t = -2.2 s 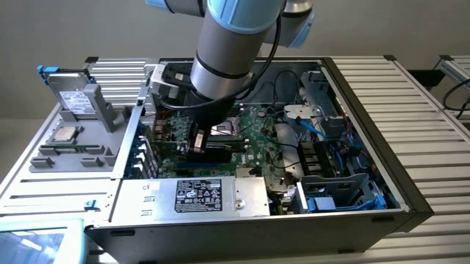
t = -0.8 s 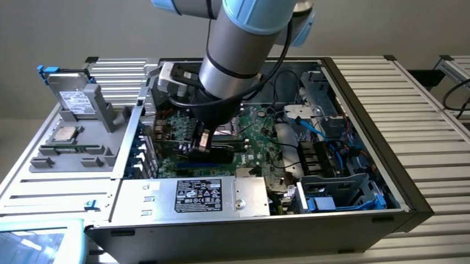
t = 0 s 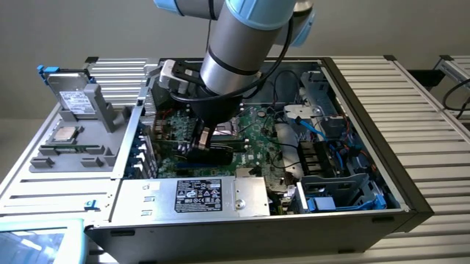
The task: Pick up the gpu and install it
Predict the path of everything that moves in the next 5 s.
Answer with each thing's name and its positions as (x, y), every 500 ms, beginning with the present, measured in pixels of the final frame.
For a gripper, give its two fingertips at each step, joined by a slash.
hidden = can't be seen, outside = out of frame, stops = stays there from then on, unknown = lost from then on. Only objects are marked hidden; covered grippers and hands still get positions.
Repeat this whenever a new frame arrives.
black graphics card: (198, 152) (201, 152) (203, 151) (205, 151) (205, 150) (205, 148) (206, 147) (206, 147) (205, 147) stops
gripper: (194, 148)/(192, 155) (198, 147)/(197, 154) (202, 147)/(201, 154) (202, 147)/(201, 154) (202, 146)/(201, 153) (201, 142)/(200, 149) (202, 142)/(201, 149) (202, 142)/(201, 149) (202, 142)/(201, 148) (200, 142)/(200, 149) (198, 144)/(197, 151)

